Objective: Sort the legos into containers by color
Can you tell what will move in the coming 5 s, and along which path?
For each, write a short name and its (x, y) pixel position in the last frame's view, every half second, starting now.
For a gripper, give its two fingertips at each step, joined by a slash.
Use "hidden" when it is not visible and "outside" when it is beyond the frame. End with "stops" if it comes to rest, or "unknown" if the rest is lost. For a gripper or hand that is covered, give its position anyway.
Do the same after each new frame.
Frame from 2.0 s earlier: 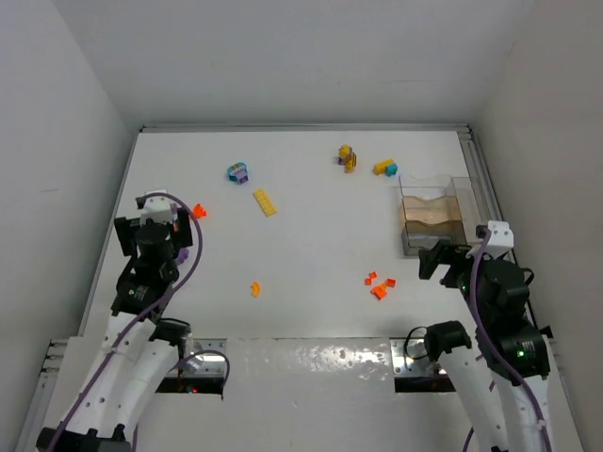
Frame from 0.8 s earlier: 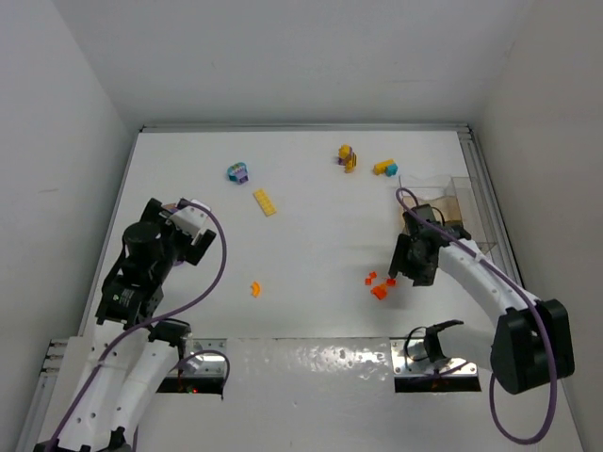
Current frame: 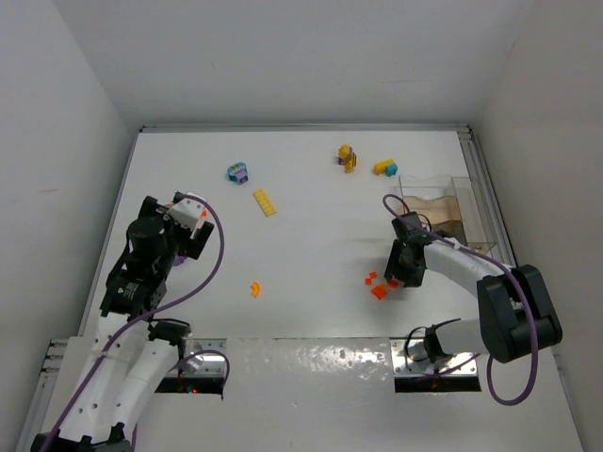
small red-orange brick: (393, 282) (395, 279) (397, 254) (419, 221) (420, 231) (420, 246) (423, 250) hidden hidden hidden (423, 250)
tiny red-orange square brick: (367, 282) (367, 282) (367, 282) (367, 282) (367, 282) (367, 282) (367, 282) (368, 282) (374, 276) (396, 256) (417, 235)
robot's right gripper: (391, 280)/(403, 284) (393, 282)/(399, 284) (389, 241)/(395, 242) (416, 223)/(422, 223) (419, 229)/(425, 229) (418, 227)/(429, 227) (366, 245)/(383, 239) (359, 277)/(373, 276) (363, 281)/(371, 281) (367, 274)/(368, 274) (426, 222)/(428, 222)

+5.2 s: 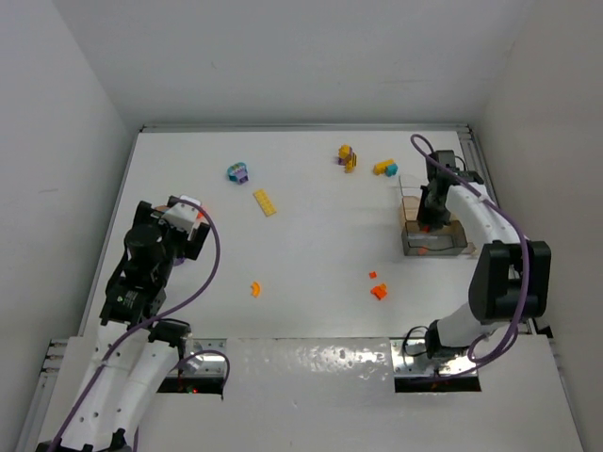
tiny red-orange square brick: (425, 228) (418, 237) (414, 242) hidden hidden hidden (414, 242) (414, 242) (414, 242) hidden hidden
tiny red-orange square brick: (372, 275) (372, 275) (372, 275) (372, 275) (373, 272) (381, 252) (425, 222) (437, 230) (438, 238) stops
robot's right gripper: (426, 229)/(427, 229) (418, 231)/(431, 233) (367, 253)/(386, 246) (367, 275)/(383, 271) (370, 274)/(376, 272) (375, 245)/(375, 245) (435, 227)/(436, 227) (431, 223)/(447, 226) (423, 216)/(440, 218) (374, 295)/(393, 291) (375, 296)/(384, 294)

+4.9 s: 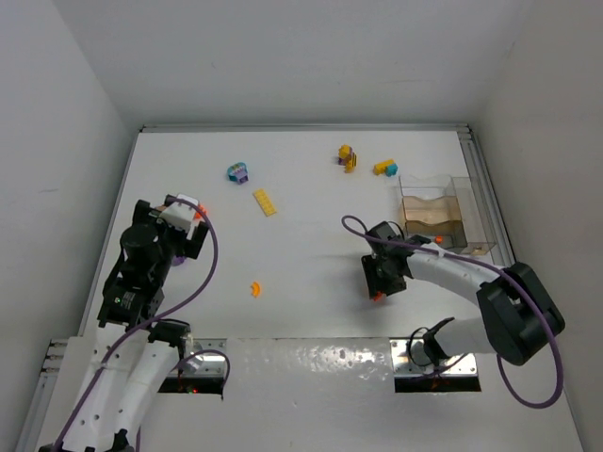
larger red-orange brick: (379, 295) (380, 296) hidden (444, 234) (451, 244) hidden (451, 245) stops
robot's right gripper: (372, 296)/(385, 293) (376, 296)/(382, 295) (393, 221)/(399, 222) (444, 233)/(450, 236) (433, 227)/(454, 234) (376, 252)/(390, 250) (369, 279)/(381, 286) (368, 278)/(374, 286) (370, 277)/(376, 285) (368, 284)/(374, 292) (374, 289)/(375, 290)

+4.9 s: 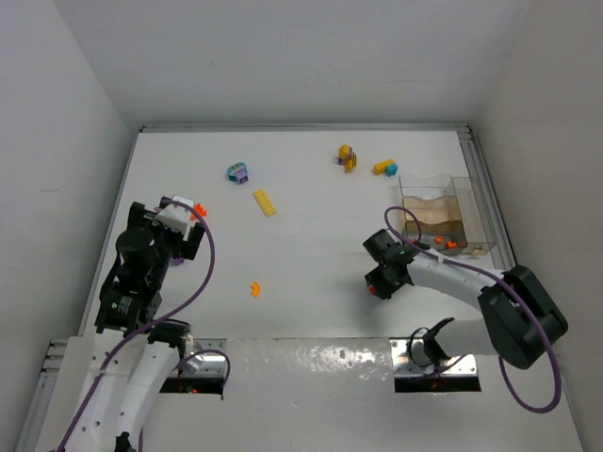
narrow red-orange brick: (373, 289) hidden hidden (437, 223) (431, 235) (432, 236) hidden (432, 236) stops
tiny light orange brick: hidden (383, 284) (383, 284) (383, 284) (383, 284) (383, 284) (383, 284) (383, 286) hidden hidden (421, 201)
robot's left gripper: (151, 214)/(189, 226) (150, 214)/(188, 226) (153, 215)/(190, 228) (160, 238)/(189, 255) (161, 232)/(193, 245) (176, 231)/(182, 234) (180, 233)/(197, 245) (157, 240)/(189, 255) (157, 240)/(190, 255) (160, 238)/(192, 253) (158, 235)/(191, 249)
robot's right gripper: (372, 286)/(376, 292) (373, 286)/(373, 286) (410, 216)/(410, 216) (439, 222)/(439, 222) (424, 223)/(444, 231) (373, 216)/(400, 211) (373, 285)/(394, 280) (374, 289)/(387, 288) (382, 283)/(383, 283) (373, 196)/(374, 196) (424, 201)/(425, 201)

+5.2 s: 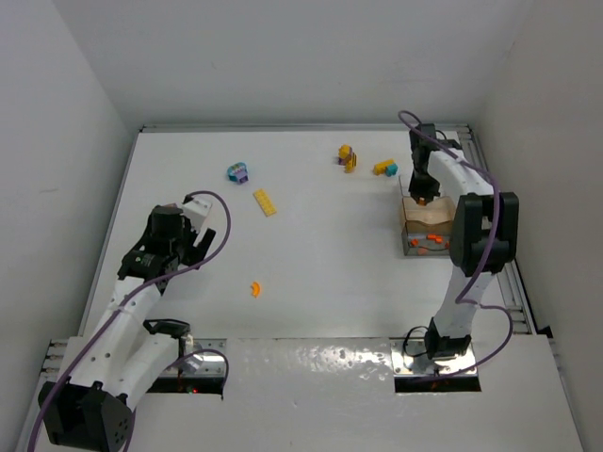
tiny light orange brick: (421, 201) (413, 213) hidden hidden hidden (409, 218) (409, 218) (409, 218) (409, 218) hidden hidden
curved light orange brick: (255, 289) (255, 289) (255, 289) (255, 289) (255, 289) (255, 289) (256, 296) (257, 302) hidden hidden hidden
robot's left gripper: (158, 235)/(191, 249) (159, 235)/(192, 250) (158, 235)/(191, 249) (178, 230)/(201, 246) (244, 248)/(252, 267) (118, 217)/(151, 210) (110, 215)/(143, 203) (114, 213)/(147, 202) (114, 212)/(147, 200) (114, 212)/(147, 200) (134, 221)/(167, 216)
robot's right gripper: (424, 202)/(425, 203) (418, 207)/(429, 209) (392, 191)/(414, 190) (295, 255)/(315, 244) (344, 249)/(366, 249) (246, 274)/(267, 265) (247, 295)/(265, 285) (251, 296)/(266, 287) (260, 305)/(270, 298) (263, 300)/(263, 299) (329, 194)/(331, 194)

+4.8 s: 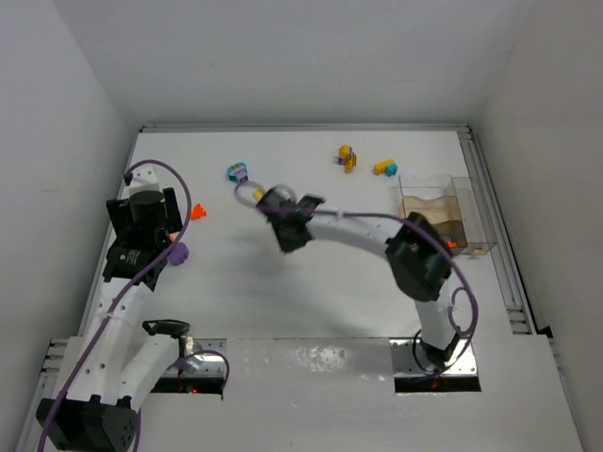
curved light orange brick: hidden hidden (417, 206) (415, 211) (419, 214) (423, 216) (426, 218) (426, 218) (426, 218) (426, 218) hidden
angular red-orange lego piece: (197, 212) (197, 212) (197, 212) hidden hidden hidden (197, 212) (196, 212) (199, 201) (234, 161) (261, 160)
robot's left gripper: (127, 221)/(160, 214) (146, 223)/(178, 221) (166, 219)/(194, 219) (167, 209)/(195, 209) (162, 204)/(191, 203) (184, 191)/(206, 195) (184, 200)/(200, 203) (193, 210)/(198, 211) (198, 209)/(198, 209) (237, 149)/(237, 149) (262, 179)/(262, 179)
robot's right gripper: (292, 246)/(293, 245) (417, 179)/(418, 180) (417, 206)/(418, 207) (414, 210)/(420, 214) (416, 194)/(426, 198) (395, 179)/(407, 181) (388, 180)/(399, 181) (388, 184)/(399, 185) (385, 185)/(396, 185) (336, 171)/(345, 166) (285, 180)/(289, 168)

